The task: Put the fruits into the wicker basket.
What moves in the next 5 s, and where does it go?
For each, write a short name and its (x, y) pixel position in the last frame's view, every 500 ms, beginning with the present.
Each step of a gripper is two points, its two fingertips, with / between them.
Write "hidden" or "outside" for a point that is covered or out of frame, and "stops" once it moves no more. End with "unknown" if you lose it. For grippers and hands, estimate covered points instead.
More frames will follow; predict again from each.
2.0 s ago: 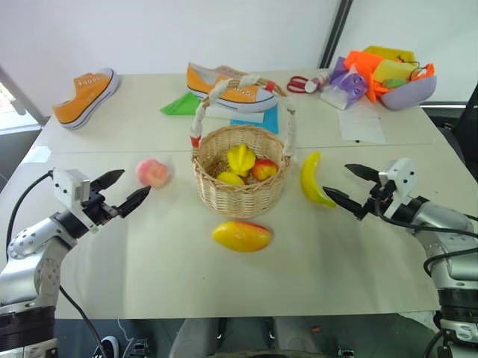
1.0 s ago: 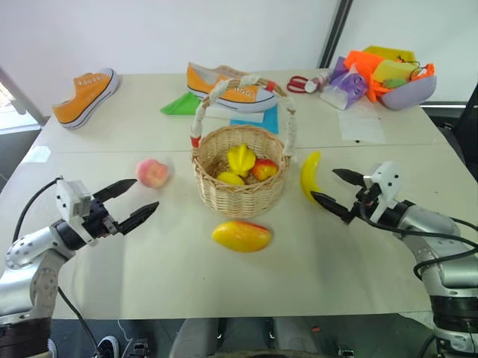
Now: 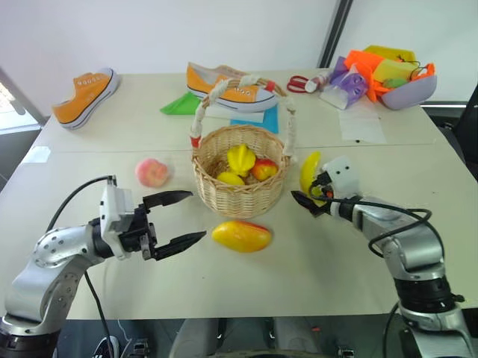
yellow banana: (312, 181) (336, 172) (322, 189) (282, 171) (259, 149) (240, 132) (231, 160) stops
yellow-red mango: (242, 236) (242, 236) (242, 236) (242, 236) (242, 236) (242, 236) (242, 236) (242, 236) (242, 236) (242, 206) (243, 156)
yellow lemon: (230, 181) (230, 181) (230, 181) (229, 179) (228, 176) (227, 173) (219, 172) stops
red-yellow apple: (264, 170) (264, 170) (264, 170) (263, 167) (262, 164) (261, 161) (261, 161) (261, 161) (261, 161) (261, 161) hidden
left gripper: (193, 194)/(207, 232) (187, 186)/(202, 222) (173, 180)/(189, 209) (166, 177)/(184, 205) (165, 175)/(185, 203) (165, 174)/(186, 201) (163, 182)/(181, 210) (164, 218)/(172, 255) (166, 217)/(175, 255) (163, 201)/(175, 235) (156, 178)/(172, 206)
right gripper: (314, 178)/(291, 192) (340, 180)/(326, 186) (343, 201)/(323, 221) (303, 181)/(285, 201) (275, 157)/(258, 173) (252, 136)/(237, 152) (263, 142)/(252, 175) (246, 207)/(247, 245) (243, 216)/(245, 250) (249, 190)/(243, 221) (254, 139)/(240, 172)

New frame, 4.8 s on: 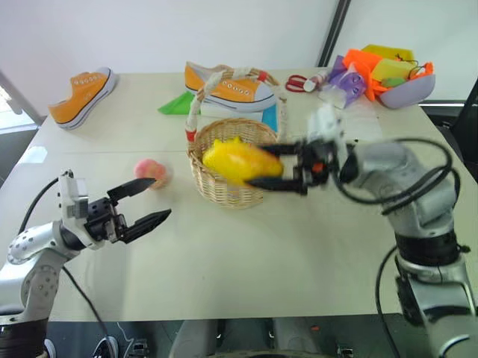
yellow-red mango: (242, 164) (243, 143) (255, 165) (255, 165) (255, 165) (255, 165) (255, 165) (251, 166) stops
pink peach: (152, 173) (152, 173) (152, 173) (154, 172) (156, 172) (166, 167) (221, 144) (221, 147) (216, 150) stops
left gripper: (156, 180)/(172, 210) (155, 175)/(173, 200) (140, 165)/(164, 183) (143, 163)/(167, 176) (146, 162)/(169, 169) (154, 152)/(180, 165) (209, 127)/(236, 143) (218, 118)/(249, 136) (179, 146)/(205, 170) (156, 164)/(180, 188) (155, 178)/(175, 204)
right gripper: (258, 148)/(243, 181) (247, 127)/(235, 159) (273, 149)/(263, 191) (273, 158)/(264, 199) (274, 166)/(264, 208) (288, 157)/(275, 194) (299, 151)/(284, 184) (304, 146)/(287, 179) (323, 131)/(298, 151) (300, 126)/(273, 142) (292, 127)/(274, 133)

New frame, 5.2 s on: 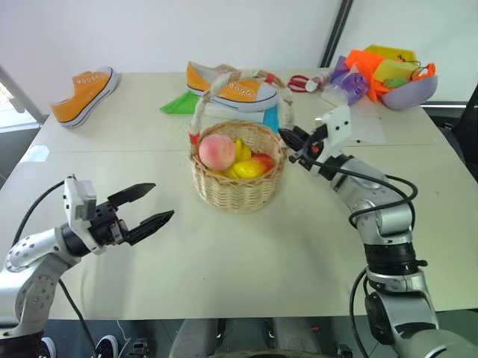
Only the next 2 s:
yellow banana: (229, 163) (302, 148) (382, 177) (393, 177) hidden
yellow-red mango: (251, 169) (323, 157) (410, 188) (417, 192) (414, 191)
pink peach: (217, 152) (292, 135) (375, 162) (388, 161) (386, 159)
wicker basket: (240, 155) (319, 142) (399, 169) (405, 172) (402, 171)
yellow starfruit: (238, 153) (311, 142) (398, 167) (407, 171) (404, 171)
red-yellow apple: (261, 163) (334, 157) (419, 184) hidden hidden
left gripper: (156, 184)/(175, 211) (190, 172)/(204, 198) (220, 160)/(230, 189) (221, 170)/(229, 198) (210, 164)/(222, 189)
right gripper: (292, 127)/(279, 129) (381, 125)/(366, 124) (475, 161)/(464, 160) (477, 167)/(473, 168) (405, 132)/(364, 149)

